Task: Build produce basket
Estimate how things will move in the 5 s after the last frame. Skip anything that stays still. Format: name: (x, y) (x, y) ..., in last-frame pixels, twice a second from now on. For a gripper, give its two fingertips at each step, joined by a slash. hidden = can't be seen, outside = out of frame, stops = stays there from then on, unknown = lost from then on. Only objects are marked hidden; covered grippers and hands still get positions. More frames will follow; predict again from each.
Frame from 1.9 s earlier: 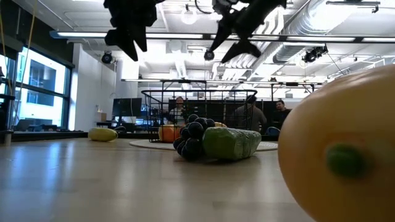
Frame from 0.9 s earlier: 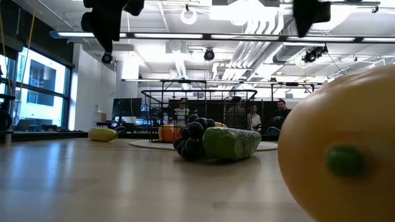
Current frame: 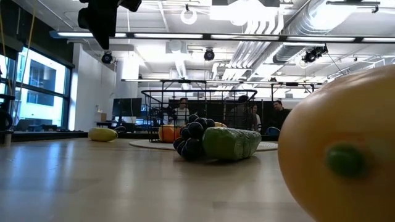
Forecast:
yellow lemon: hidden hidden hidden hidden hidden (386, 69) (267, 43) (231, 39) (218, 37) (196, 59) (182, 86)
robot's left gripper: (106, 49)/(111, 38) (107, 49)/(111, 38) (107, 49)/(111, 38) (107, 49)/(112, 38) (107, 50)/(113, 39) (114, 56)/(121, 48) (120, 63)/(127, 58) (130, 67)/(139, 64) (136, 67)/(144, 65) (132, 69)/(140, 68) (130, 69)/(140, 68)
robot's right gripper: outside outside outside outside outside outside (263, 38)/(268, 52) (229, 34)/(232, 45) (216, 32)/(219, 40) (193, 58)/(198, 64) (178, 85)/(182, 89)

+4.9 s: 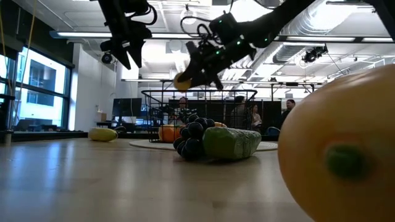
yellow lemon: (182, 82) (180, 100) (182, 118) (185, 120) stops
robot's left gripper: (130, 69)/(140, 68) (130, 69)/(139, 68) (130, 69)/(139, 68) (120, 72)/(130, 71) (111, 77)/(123, 76) (103, 100)/(118, 99) (93, 117)/(110, 119) (87, 128)/(104, 131) (85, 132)/(101, 136) (88, 132)/(96, 135) (90, 133)/(97, 135)
robot's right gripper: (180, 80)/(185, 85) (177, 96)/(183, 101) (177, 96)/(187, 106) (187, 80)/(196, 90) (203, 60)/(212, 69) (219, 50)/(227, 57) (223, 56)/(231, 62) stops

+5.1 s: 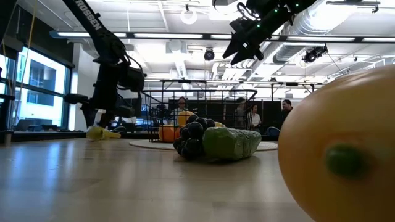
yellow banana: (99, 133) (114, 116) (125, 96) (140, 74) (160, 53) (173, 33) (181, 14) (182, 12) (181, 13) (188, 28) (194, 43)
robot's left gripper: (91, 132)/(97, 134) (103, 120)/(109, 121) (118, 101)/(124, 99) (141, 80)/(145, 77) (162, 63)/(165, 57) (180, 36)/(182, 30) (187, 22)/(188, 14) (188, 17)/(189, 9) (188, 19)/(189, 9) (189, 29)/(192, 13) (185, 35)/(189, 19)
robot's right gripper: (224, 57)/(231, 63) (222, 56)/(229, 63) (219, 54)/(227, 62) (213, 47)/(221, 57) (203, 31)/(209, 42) (195, 14)/(200, 24) outside/(195, 8) outside/(191, 7) (190, 4)/(191, 9) (193, 15)/(194, 19) (199, 33)/(201, 36)

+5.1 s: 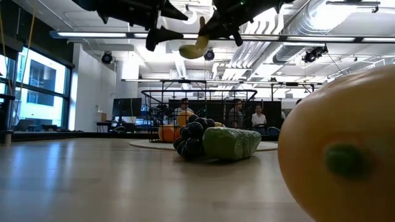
yellow banana: (196, 46) (209, 56) (230, 64) (232, 83) (234, 101) (233, 109) (232, 115) (231, 121) stops
robot's left gripper: (184, 36)/(188, 20) (180, 40)/(185, 26) (178, 41)/(183, 29) (173, 48)/(180, 39) (173, 49)/(180, 40) (173, 50)/(180, 41) (172, 51)/(178, 42) (156, 54)/(162, 45) (151, 54)/(155, 42) (148, 53)/(151, 40) (143, 56)/(146, 44)
robot's right gripper: (200, 35)/(202, 38) (210, 47)/(212, 50) (228, 53)/(230, 55) (232, 69)/(234, 71) (227, 88)/(229, 88) (227, 95)/(232, 95) (230, 86)/(237, 88) (227, 74)/(235, 78) (229, 64)/(241, 72) (234, 54)/(251, 64) (238, 69)/(263, 79)

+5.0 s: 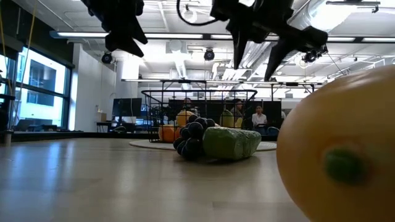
green cucumber: (231, 143) (231, 143) (237, 143) (243, 144) (238, 103) (223, 70) (217, 58) (220, 72) (219, 89) (204, 83) (199, 101)
robot's left gripper: (143, 56)/(146, 44) (142, 56)/(144, 46) (141, 57)/(142, 49) (141, 58)/(142, 51) (142, 57)/(141, 52) (141, 57)/(142, 51) (140, 58)/(149, 49) stops
robot's right gripper: (238, 69)/(263, 79) (232, 111)/(261, 118) (230, 132)/(259, 138) (240, 144)/(251, 146) (233, 106)/(243, 109) (218, 70)/(225, 73) (209, 51)/(213, 55) (213, 66)/(214, 68) (213, 86)/(213, 88) (196, 75)/(198, 77) (188, 92)/(190, 94)

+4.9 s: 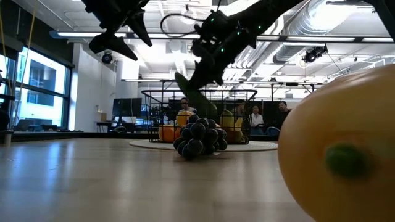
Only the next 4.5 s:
yellow banana: (231, 121) (238, 122) stops
green cucumber: (196, 98) (208, 110) (212, 120) stops
robot's left gripper: (138, 60)/(151, 47) (138, 60)/(150, 47) (138, 59)/(151, 46) (136, 56)/(149, 42) (117, 60)/(129, 48) (104, 49)/(106, 31) (94, 42)/(89, 20) (81, 39)/(81, 12) stops
robot's right gripper: (188, 87)/(190, 89) (200, 106)/(201, 107) (208, 107)/(211, 110) (207, 83)/(211, 88) (203, 65)/(211, 73) (212, 59)/(227, 67) (228, 27)/(244, 44) outside/(273, 21) outside outside/(316, 63)

